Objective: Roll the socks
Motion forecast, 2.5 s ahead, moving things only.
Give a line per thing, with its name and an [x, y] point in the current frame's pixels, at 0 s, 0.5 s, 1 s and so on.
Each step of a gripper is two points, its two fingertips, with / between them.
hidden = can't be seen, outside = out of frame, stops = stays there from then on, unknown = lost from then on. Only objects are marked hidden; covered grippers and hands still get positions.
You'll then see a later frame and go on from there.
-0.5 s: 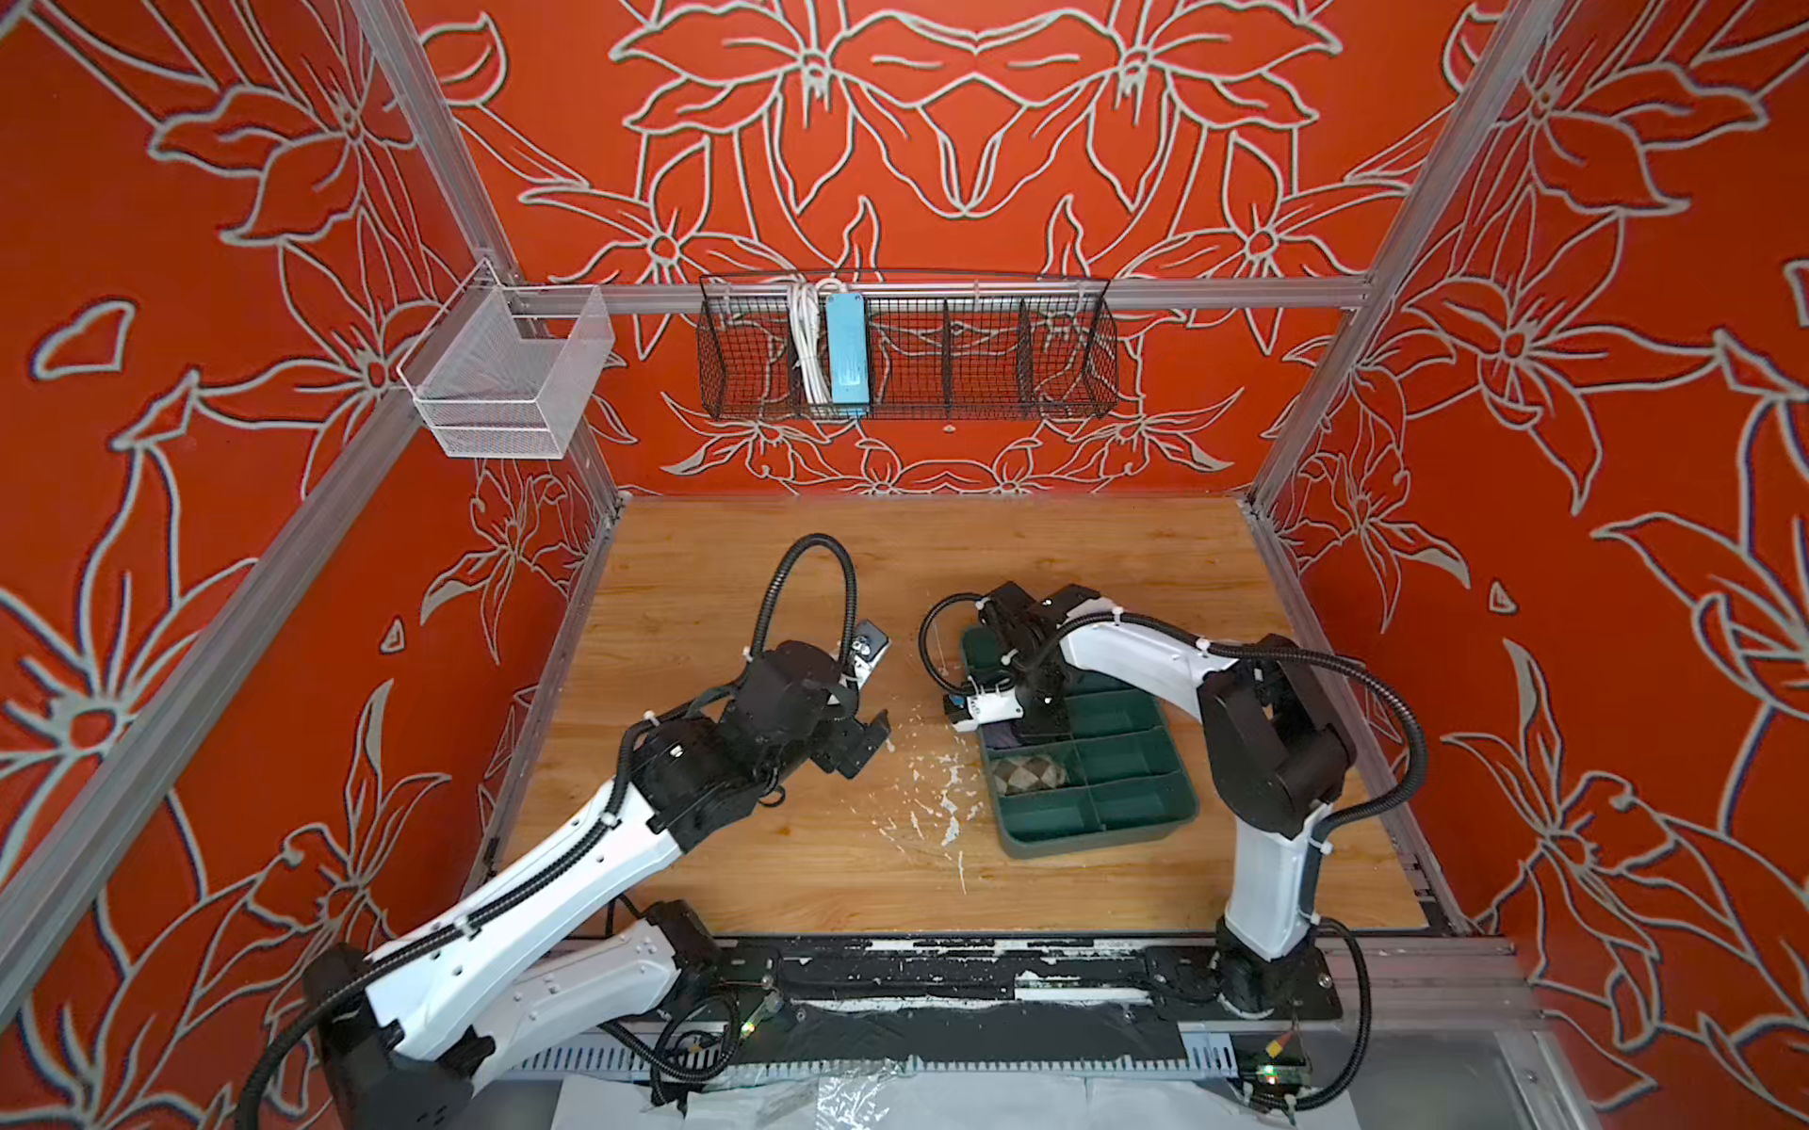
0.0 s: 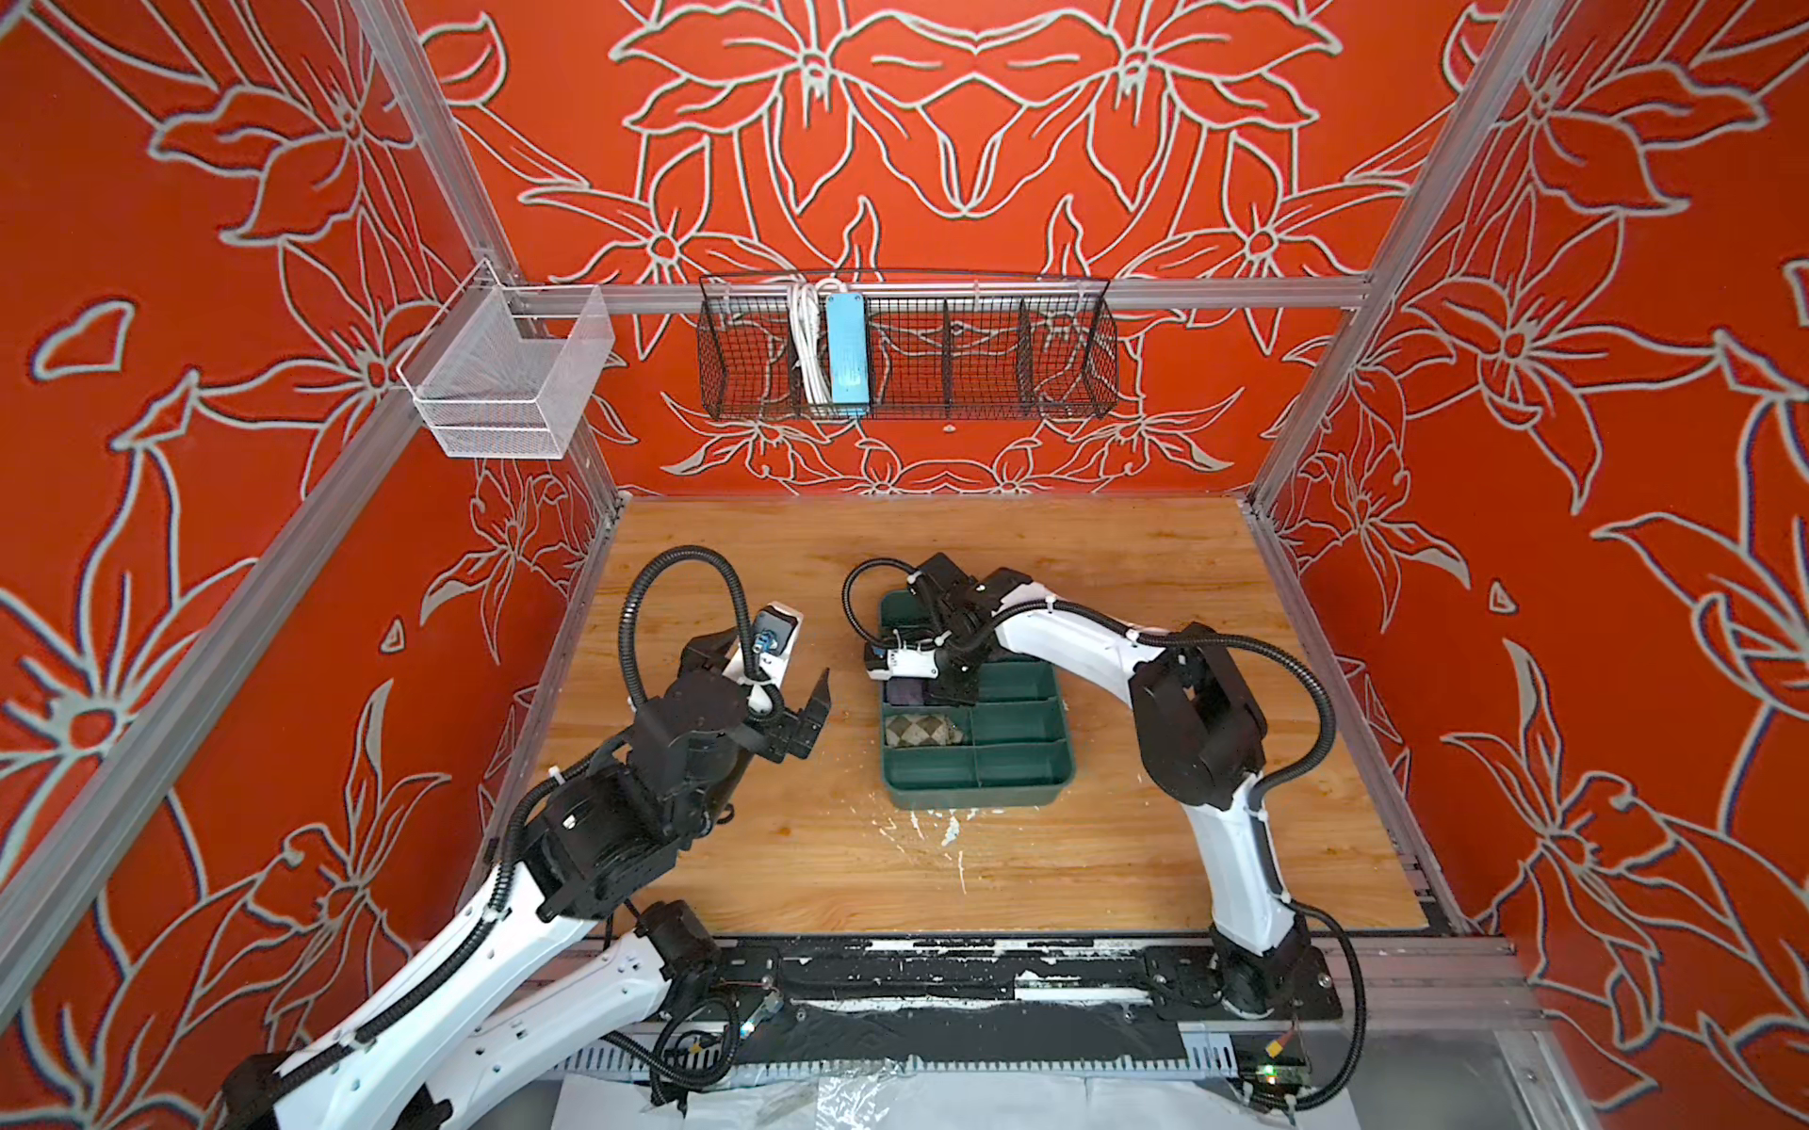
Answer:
left gripper: [828, 670]/[774, 655] [801, 667]/[748, 652] [761, 696]/[728, 680] [756, 709]/[742, 687] [773, 705]/[769, 677] [772, 703]/[769, 675]
right gripper: [941, 701]/[939, 681] [978, 699]/[975, 672] [1103, 720]/[1098, 683] [1150, 733]/[1146, 693] [1132, 721]/[1129, 685] [1136, 706]/[1134, 670]

